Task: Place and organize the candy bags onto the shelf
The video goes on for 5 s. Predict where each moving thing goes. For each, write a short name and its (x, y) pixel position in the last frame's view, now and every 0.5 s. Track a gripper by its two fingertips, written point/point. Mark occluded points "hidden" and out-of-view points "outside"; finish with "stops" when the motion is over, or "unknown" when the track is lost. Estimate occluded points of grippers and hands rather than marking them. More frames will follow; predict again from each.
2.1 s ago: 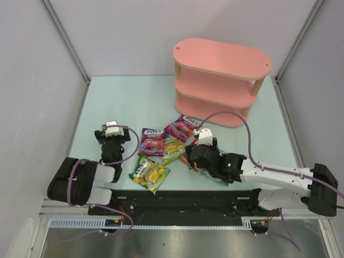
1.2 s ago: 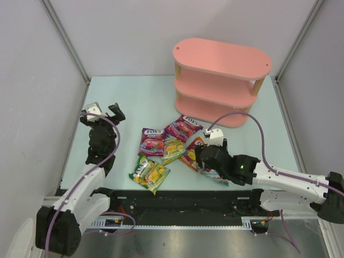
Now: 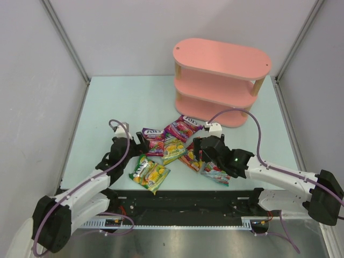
purple candy bag: (152, 142) (152, 142) (153, 141) (160, 89) (168, 32) (198, 34) (220, 44) (229, 55) (202, 47) (206, 53) (205, 54)
robot's left gripper: (133, 144)/(148, 141) (138, 146)/(153, 144) (146, 144)/(148, 144) (144, 120)/(144, 120) (143, 34)/(143, 34) (190, 34)/(190, 34) (215, 42)/(215, 42) (224, 52)/(224, 52) (192, 41)/(192, 41) (196, 50)/(196, 51) (177, 40)/(186, 44)
robot's right gripper: (194, 152)/(210, 149) (195, 154)/(211, 151) (196, 154)/(212, 151) (196, 154)/(212, 151) (199, 155)/(215, 153) (207, 155)/(223, 153) (212, 158)/(228, 157) (212, 158)/(229, 157) (212, 159)/(228, 158) (211, 159)/(227, 158) (209, 157)/(225, 156)

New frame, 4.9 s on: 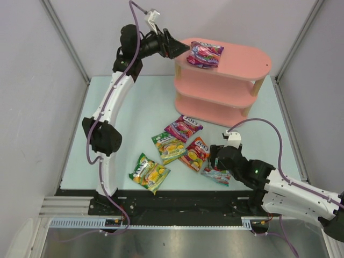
purple candy bag: (183, 128) (183, 128) (183, 128) (183, 128) (184, 128) (186, 128) (188, 126) (216, 110) (245, 59) (241, 53) (238, 52)
robot's left gripper: (180, 43)/(189, 47) (159, 68)/(169, 73) (163, 111)/(173, 112) (174, 121)/(185, 124) (173, 121)/(184, 125) (182, 126)/(183, 126) (184, 124)/(184, 124) (205, 105)/(205, 105) (237, 58)/(237, 58) (236, 53)/(236, 53) (230, 47)/(230, 47)
robot's right gripper: (209, 158)/(226, 157) (203, 151)/(219, 149) (196, 146)/(212, 145) (210, 147)/(227, 146) (210, 149)/(227, 148) (211, 150)/(227, 149) (212, 149)/(229, 149) (225, 144)/(242, 146) (227, 145)/(244, 148) stops

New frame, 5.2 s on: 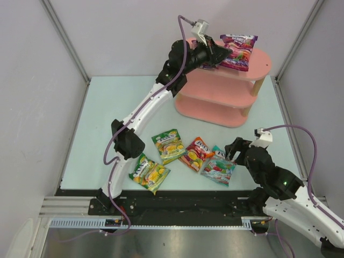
purple candy bag: (238, 52) (235, 61) stops
robot's left gripper: (232, 50)/(232, 50) (226, 43)/(239, 48) (206, 21)/(220, 30) (210, 36)/(223, 44) (210, 31)/(223, 39) (210, 38)/(221, 45) (210, 46)/(218, 51) (211, 45)/(219, 49) (208, 32)/(219, 38) (167, 78)/(180, 87) (157, 136)/(169, 139)
robot's right gripper: (226, 146)/(243, 150) (226, 147)/(243, 150) (227, 126)/(246, 127) (233, 70)/(237, 70) (250, 30)/(251, 31) (231, 41)/(232, 41) (229, 48)/(230, 48) (233, 45)/(235, 45) (243, 30)/(255, 29) (233, 81)/(250, 79) (217, 137)/(234, 139)

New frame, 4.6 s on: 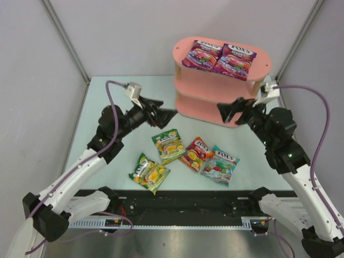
green and yellow candy bag: (169, 146) (169, 146) (169, 146) (170, 146) (173, 144) (187, 133) (202, 124) (216, 117) (219, 120) (220, 125) (220, 125)
robot's left gripper: (163, 102)/(176, 110) (157, 140)/(170, 143) (154, 153)/(167, 151) (162, 153)/(171, 150) (171, 152)/(171, 152) (181, 142)/(181, 142) (200, 126)/(200, 126) (211, 122)/(211, 122) (215, 120)/(222, 124) (196, 120)/(208, 126) (168, 132)/(183, 136)
robot's right gripper: (220, 103)/(238, 101) (215, 144)/(231, 147) (208, 149)/(223, 152) (210, 148)/(225, 151) (213, 148)/(229, 151) (224, 143)/(240, 148) (229, 142)/(245, 148) (230, 142)/(246, 148) (230, 142)/(246, 148) (229, 143)/(245, 148) (224, 143)/(240, 148)

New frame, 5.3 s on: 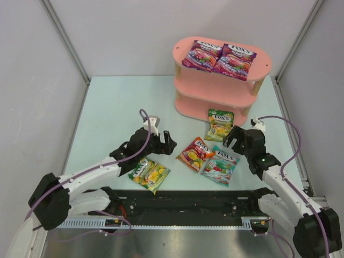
green and yellow candy bag: (220, 125) (220, 125) (220, 125) (220, 125) (219, 125) (220, 122) (225, 116) (223, 112) stops
robot's left gripper: (161, 140)/(176, 143) (160, 141)/(175, 144) (158, 143)/(173, 146) (158, 144)/(172, 146) (158, 144)/(172, 147) (158, 144)/(172, 147) (157, 146)/(172, 148) (157, 146)/(172, 149) (156, 147)/(171, 149) (153, 148)/(168, 149) (140, 146)/(157, 144)
robot's right gripper: (224, 138)/(240, 145) (225, 132)/(239, 137) (224, 128)/(235, 133) (222, 130)/(233, 136) (224, 131)/(229, 134) (225, 129)/(225, 129) (229, 120)/(229, 120) (229, 114)/(229, 114) (227, 110)/(233, 113) (230, 115)/(237, 118) (178, 162)/(184, 154)

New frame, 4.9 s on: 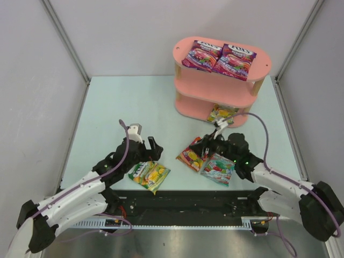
green and yellow candy bag: (149, 173) (149, 173) (149, 174) (147, 176) (149, 174) (173, 137) (188, 124) (195, 115) (197, 111) (197, 107) (196, 106)
robot's left gripper: (145, 148)/(161, 148) (135, 144)/(152, 142) (133, 146)/(150, 144) (132, 146)/(149, 144) (131, 146)/(148, 144) (127, 143)/(143, 141) (126, 145)/(143, 142) (126, 145)/(143, 143) (130, 146)/(146, 144) (133, 145)/(150, 144) (133, 144)/(149, 143)
robot's right gripper: (190, 145)/(197, 141) (164, 174)/(170, 164) (157, 172)/(163, 161) (156, 174)/(159, 168) (159, 168)/(159, 168) (179, 135)/(179, 135) (198, 122)/(198, 122) (201, 114)/(201, 114) (204, 112)/(204, 112) (205, 108)/(205, 108) (205, 108)/(205, 108)

